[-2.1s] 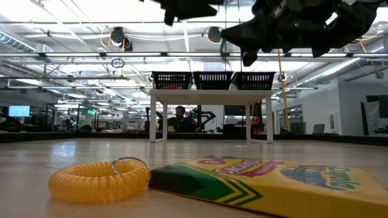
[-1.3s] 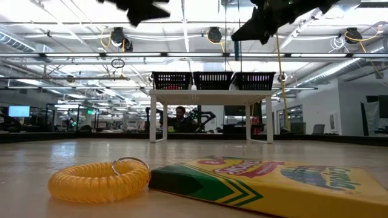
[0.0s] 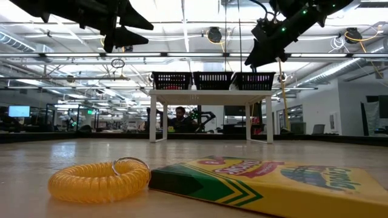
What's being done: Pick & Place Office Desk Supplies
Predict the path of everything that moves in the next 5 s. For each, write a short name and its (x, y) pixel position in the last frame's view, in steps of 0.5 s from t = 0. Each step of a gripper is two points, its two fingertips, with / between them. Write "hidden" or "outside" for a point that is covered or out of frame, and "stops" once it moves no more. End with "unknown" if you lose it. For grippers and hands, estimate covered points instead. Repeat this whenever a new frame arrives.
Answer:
yellow Crayola crayon box: (270, 183) (270, 183) (270, 183) (270, 183) (270, 183) (270, 183) (270, 183) (270, 183) (277, 180) (265, 163) (267, 156)
robot's left gripper: (149, 41)/(154, 27) (149, 41)/(154, 27) (149, 41)/(154, 27) (149, 40)/(154, 26) (149, 40)/(155, 25) (171, 26)/(169, 2) (200, 23)/outside (263, 68)/(251, 44) (268, 156)/(257, 177) (252, 149)/(271, 160) (254, 154)/(273, 158)
robot's right gripper: (246, 64)/(251, 67) (246, 65)/(251, 71) (242, 57)/(246, 65) (245, 20)/(238, 34) outside/(253, 11) outside/(263, 16) (297, 3)/(272, 24) outside/(269, 16) outside/(267, 12) outside/(280, 8) (320, 68)/(297, 85)

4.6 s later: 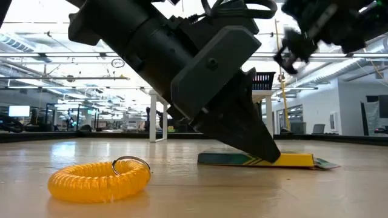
yellow Crayola crayon box: (261, 159) (269, 155) (270, 154) (258, 154) (258, 154) (259, 154) (262, 154) (271, 141) (302, 79) (360, 6) hidden
robot's left gripper: (251, 149)/(272, 158) (254, 153)/(272, 158) (255, 155)/(272, 158) (255, 154)/(274, 156) (255, 154)/(274, 156) (255, 155)/(275, 157) (255, 155)/(275, 156) (264, 130)/(284, 125) (267, 45)/(284, 22) outside outside
robot's right gripper: outside/(286, 23) (329, 82)/(304, 96) (340, 154)/(306, 144) (306, 164)/(282, 143) (315, 165)/(287, 146) (340, 178)/(317, 165) (338, 180)/(336, 180) (324, 130)/(323, 130) (339, 32)/(339, 32) outside outside

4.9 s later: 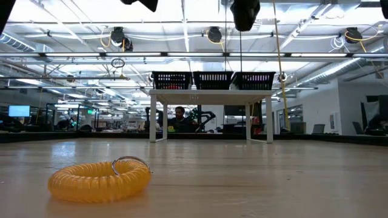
yellow Crayola crayon box: hidden hidden hidden hidden hidden hidden (306, 35) (302, 39) stops
robot's left gripper: outside outside outside outside outside outside (297, 30)/(300, 27) (295, 34)/(298, 31) (294, 35)/(297, 32) (292, 40)/(295, 36) (292, 40)/(295, 37)
robot's right gripper: outside outside outside outside outside outside (300, 6)/(287, 22) outside/(305, 17) outside/(311, 4) (323, 8)/(305, 27) (320, 3)/(311, 14)

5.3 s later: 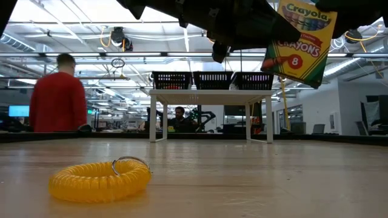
yellow Crayola crayon box: (299, 42) (285, 32) (270, 21) (254, 15) (235, 36) (227, 48) (219, 59) (218, 61) (217, 67) (216, 68) hidden
robot's left gripper: (293, 40)/(295, 37) (289, 34)/(295, 25) outside outside (197, 13)/(198, 5) outside (172, 10)/(174, 5) stops
robot's right gripper: (316, 7)/(313, 11) (314, 5)/(314, 6) outside outside (244, 19)/(244, 19) (226, 37)/(226, 37) (225, 44)/(224, 44) (224, 44)/(224, 44) (223, 51)/(223, 51) (218, 46)/(218, 49) (214, 48)/(214, 49)

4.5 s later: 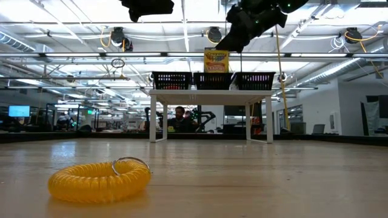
orange coil keychain: (99, 180) (99, 180) (99, 180) (99, 180) (99, 180) (95, 188) (116, 163) (151, 133) (171, 24) (170, 39) (172, 62)
robot's left gripper: (172, 12)/(174, 6) (172, 12)/(174, 6) (170, 20)/(170, 14) (160, 80)/(151, 75) (153, 113)/(141, 101) (134, 185)/(93, 184) (142, 192)/(123, 203) (171, 156)/(169, 157) (186, 25)/(186, 24) (174, 40)/(175, 39) (174, 63)/(176, 63)
robot's right gripper: (218, 47)/(217, 50) (213, 46)/(214, 47) (227, 11)/(226, 15) (243, 13)/(239, 18) (255, 25)/(250, 29) outside outside outside outside/(270, 7) (290, 5)/(281, 14) (291, 9)/(282, 17)

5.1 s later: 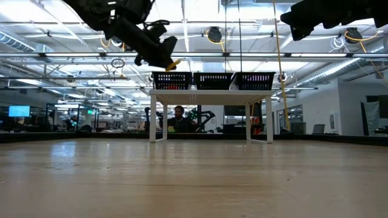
robot's left gripper: (175, 67)/(176, 66) (173, 77)/(180, 74) (164, 57)/(170, 46) (123, 17)/(118, 1) (101, 31)/(89, 14) (102, 43)/(90, 30) (100, 43)/(86, 29) (101, 50)/(87, 36) stops
robot's right gripper: (291, 9)/(282, 17) (291, 10)/(282, 18) (293, 9)/(284, 17) (296, 32)/(292, 37) (299, 39)/(295, 44) (303, 37)/(299, 42) (294, 47)/(291, 53) (295, 66)/(292, 70) (299, 86)/(295, 89) (297, 82)/(294, 85) (297, 82)/(294, 85)

